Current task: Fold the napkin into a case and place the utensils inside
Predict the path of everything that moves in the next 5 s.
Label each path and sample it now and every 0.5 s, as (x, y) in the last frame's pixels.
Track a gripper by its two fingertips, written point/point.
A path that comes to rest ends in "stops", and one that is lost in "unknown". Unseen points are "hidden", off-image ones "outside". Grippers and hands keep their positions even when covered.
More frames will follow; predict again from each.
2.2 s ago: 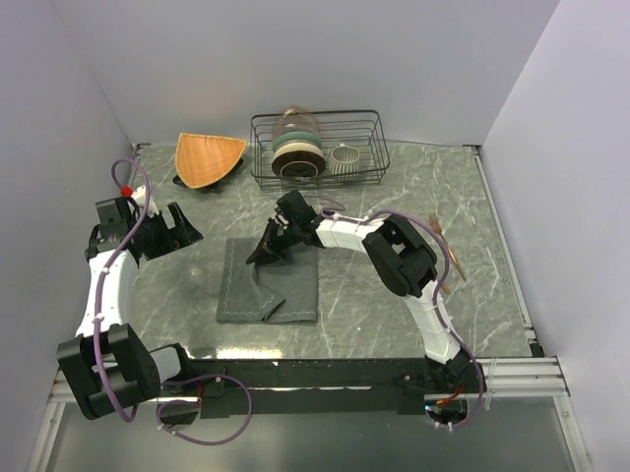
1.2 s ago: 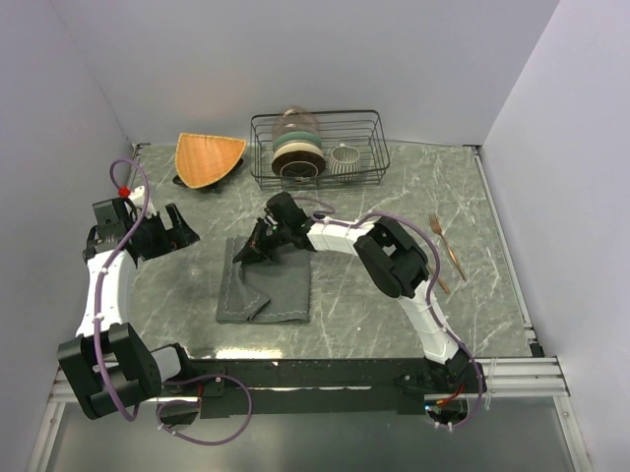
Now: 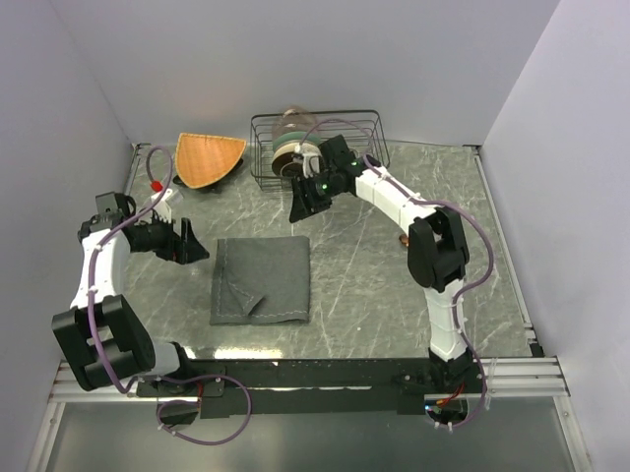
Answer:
gray cloth napkin: (261, 281) (261, 281) (261, 281) (262, 281) (264, 280) (268, 279) (269, 279) (270, 278) (271, 278) (278, 277) (280, 278)
robot's left gripper: (190, 246)/(208, 254) (196, 253)/(213, 267) (202, 256)/(218, 272) (202, 256)/(218, 273) (221, 265)/(230, 282) (273, 278)/(278, 303) (291, 294)/(294, 317) (289, 303)/(290, 317) (292, 311)/(292, 311) (298, 314)/(298, 314) (303, 317)/(303, 317)
robot's right gripper: (290, 222)/(299, 218) (292, 239)/(301, 233) (286, 238)/(295, 233) (291, 243)/(297, 238) (303, 241)/(303, 241) (306, 242)/(306, 242) (306, 243)/(306, 243) (307, 243)/(307, 243) (308, 242)/(308, 242) (318, 243)/(318, 243) (319, 243)/(319, 243)

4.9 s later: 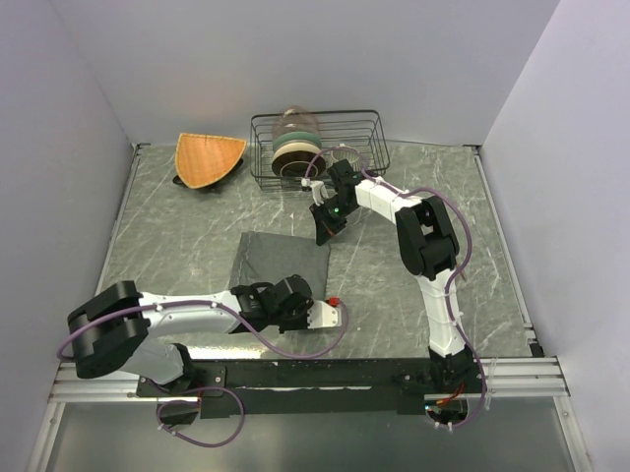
robot's left gripper: (304, 316)/(304, 316) (303, 318)/(303, 318) (304, 316)/(304, 317) (302, 317)/(302, 318) (303, 318)/(303, 318) (308, 317)/(308, 317) (307, 316)/(307, 325) (268, 253)/(283, 268) (234, 256)/(250, 255) (283, 260)/(294, 273) (284, 278)/(293, 294)
robot's right gripper: (318, 243)/(318, 243) (319, 244)/(319, 244) (317, 245)/(323, 241) (312, 240)/(318, 235) (316, 239)/(316, 239) (325, 241)/(325, 241) (328, 242)/(328, 242) (325, 240)/(325, 240) (324, 236)/(326, 233) (320, 225)/(325, 222) (327, 261)/(330, 262)

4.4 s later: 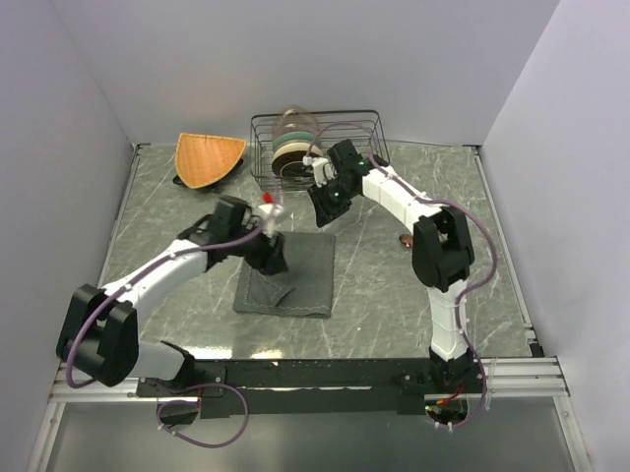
gray cloth napkin: (286, 273) (286, 273) (286, 273) (286, 273) (286, 273) (285, 268) (286, 260) stops
robot's left gripper: (275, 258)/(287, 268) (286, 278)/(295, 294) (257, 283)/(268, 300) (219, 242)/(238, 257) (243, 212)/(259, 225) (248, 238)/(252, 241) (224, 233)/(239, 240) (260, 274)/(256, 292) (266, 277)/(260, 290) (270, 279)/(265, 288) (262, 289)/(262, 289)
robot's right gripper: (319, 226)/(325, 222) (330, 261)/(333, 261) (322, 270)/(325, 270) (315, 259)/(321, 257) (322, 288)/(328, 286) (320, 280)/(326, 279) (321, 248)/(328, 244) (343, 246)/(354, 243) stops

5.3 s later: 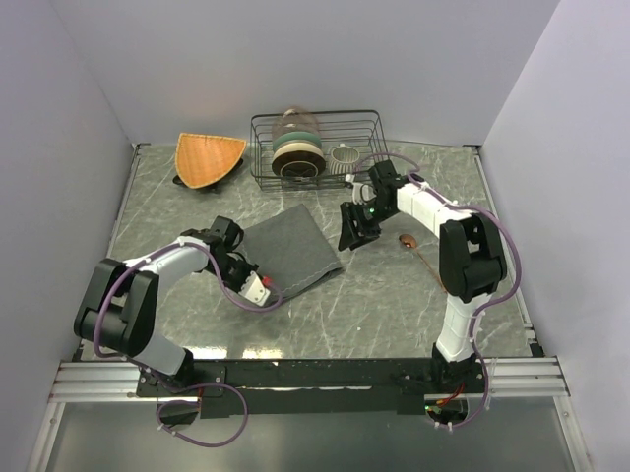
gray cloth napkin: (285, 256) (286, 256) (286, 256) (286, 257) (286, 257) (286, 257) (286, 257) (287, 257) (287, 258) (288, 258) (293, 269)
robot's left gripper: (257, 288)/(257, 288) (257, 289)/(255, 291) (234, 236)/(235, 264) (235, 180)/(255, 194) (270, 216)/(279, 204) (249, 228)/(256, 210) (254, 222)/(262, 210) (255, 255)/(264, 240) (237, 198)/(244, 200) (240, 224)/(251, 228) (245, 262)/(247, 263)
robot's right gripper: (339, 249)/(349, 249) (321, 256)/(324, 256) (321, 260)/(331, 261) (306, 173)/(324, 167) (282, 213)/(299, 222) (294, 232)/(309, 244) (291, 243)/(306, 251) (300, 261)/(316, 274) (309, 252)/(328, 256) (332, 251)/(352, 254) (343, 251)/(364, 254)

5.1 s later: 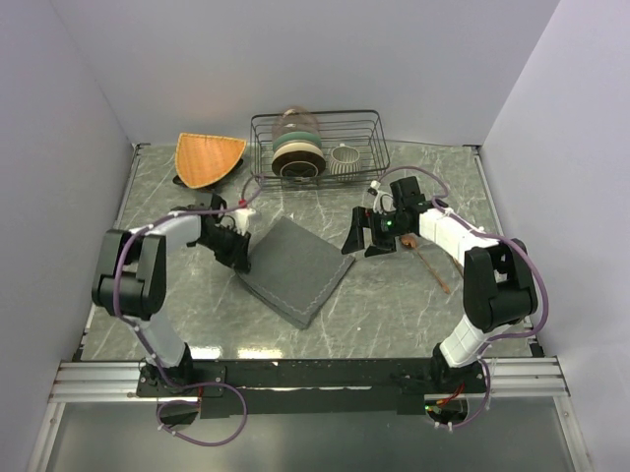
robot's left gripper: (246, 269)/(248, 270) (240, 241)/(248, 255) (295, 304)/(293, 318) (309, 310)/(305, 323) (310, 313)/(307, 323) (306, 309)/(306, 309) (291, 241)/(291, 241) (282, 226)/(282, 226) (285, 226)/(285, 226) (265, 216)/(271, 225) (265, 244)/(271, 247)
robot's right gripper: (343, 251)/(364, 254) (344, 240)/(359, 241) (333, 244)/(336, 244) (328, 259)/(330, 259) (328, 261)/(329, 261) (327, 262)/(329, 262) (321, 248)/(332, 247) (319, 233)/(325, 233) (317, 240)/(328, 240) (329, 249)/(331, 249) (324, 234)/(338, 232)

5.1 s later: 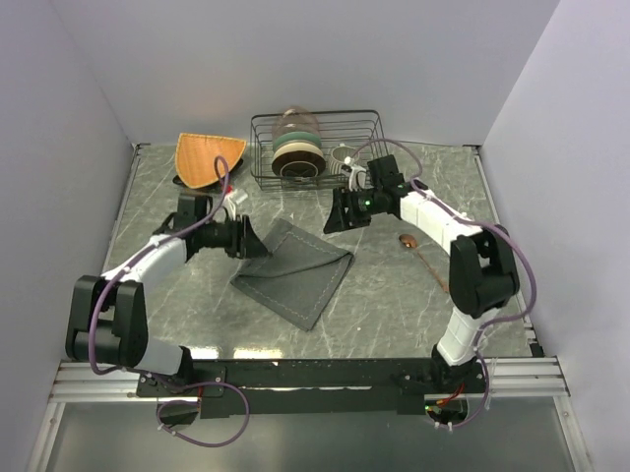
robot's left gripper: (267, 253)/(273, 254) (277, 263)/(283, 260) (270, 268)/(277, 264) (258, 278)/(264, 270) (259, 259)/(265, 254) (281, 271)/(287, 263) (269, 271)/(274, 263) (247, 226)/(256, 229) (249, 242)/(257, 248) (248, 274)/(254, 279) (271, 215)/(276, 233)
robot's right gripper: (324, 232)/(336, 230) (314, 256)/(322, 258) (316, 261)/(323, 262) (317, 261)/(323, 262) (311, 246)/(324, 251) (296, 253)/(310, 264) (310, 252)/(320, 261) (333, 242)/(346, 242) (341, 253)/(350, 251) (339, 254)/(342, 254) (335, 253)/(335, 253)

